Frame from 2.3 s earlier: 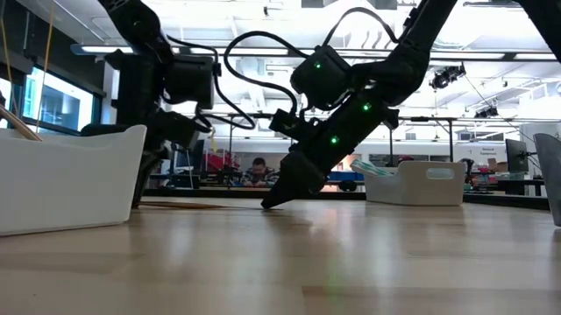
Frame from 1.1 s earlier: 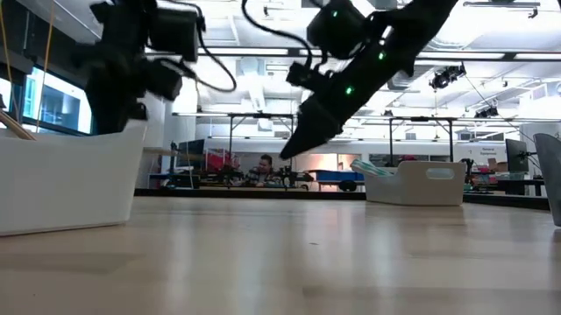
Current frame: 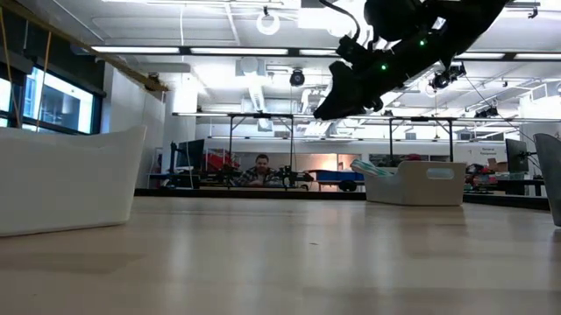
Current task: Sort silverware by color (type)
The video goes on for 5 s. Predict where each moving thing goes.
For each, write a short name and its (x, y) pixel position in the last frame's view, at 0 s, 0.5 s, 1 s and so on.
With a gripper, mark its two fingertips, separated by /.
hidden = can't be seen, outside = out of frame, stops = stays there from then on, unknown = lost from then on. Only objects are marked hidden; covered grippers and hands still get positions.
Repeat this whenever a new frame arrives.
wooden utensil: (81, 45) (33, 104) (28, 125) hidden hidden hidden hidden hidden (98, 145) (64, 142) (21, 138)
white plastic bin: (67, 180) (67, 180) (67, 180) (67, 180) (67, 181) (67, 181) (67, 181) (67, 180) (59, 177) (50, 176) (41, 176)
robot's left gripper: outside outside outside outside outside (35, 123)/(35, 123) (83, 169)/(84, 157) (91, 180)/(91, 175) (68, 164)/(68, 164) (8, 150)/(8, 150) outside
robot's right gripper: (315, 115)/(321, 117) (314, 114)/(321, 116) (314, 113)/(320, 115) (314, 113)/(320, 115) (313, 113)/(319, 115) (300, 102)/(304, 107) (299, 103)/(304, 108) (300, 104)/(304, 109) (300, 105)/(304, 110) stops

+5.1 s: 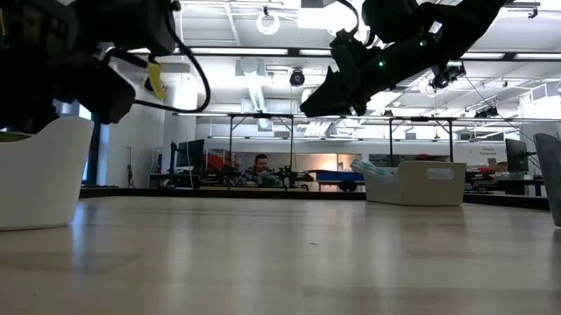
robot's left gripper: outside outside outside outside (162, 107)/(162, 106) (198, 105)/(198, 105) (189, 110)/(189, 110) (178, 113)/(178, 113) (170, 113)/(170, 113) (157, 96)/(157, 96) (151, 79)/(151, 79)
robot's right gripper: (301, 109)/(306, 113) (302, 110)/(306, 114) (302, 110)/(306, 114) (302, 111)/(306, 114) (291, 120)/(293, 122) (310, 103)/(310, 103) (370, 95)/(370, 95) (384, 97)/(384, 97) (395, 86)/(395, 86) (405, 85)/(405, 85) (420, 70)/(420, 70)

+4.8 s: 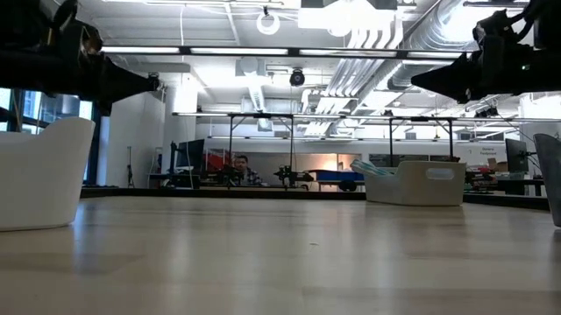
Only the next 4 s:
robot's left gripper: (154, 86)/(154, 86) (149, 77)/(149, 77) (144, 74)/(144, 74) (146, 77)/(146, 77) (146, 77)/(146, 77) (148, 85)/(148, 85) stops
robot's right gripper: (411, 81)/(411, 81) (436, 57)/(436, 57) (429, 76)/(429, 76) (428, 95)/(428, 95) stops

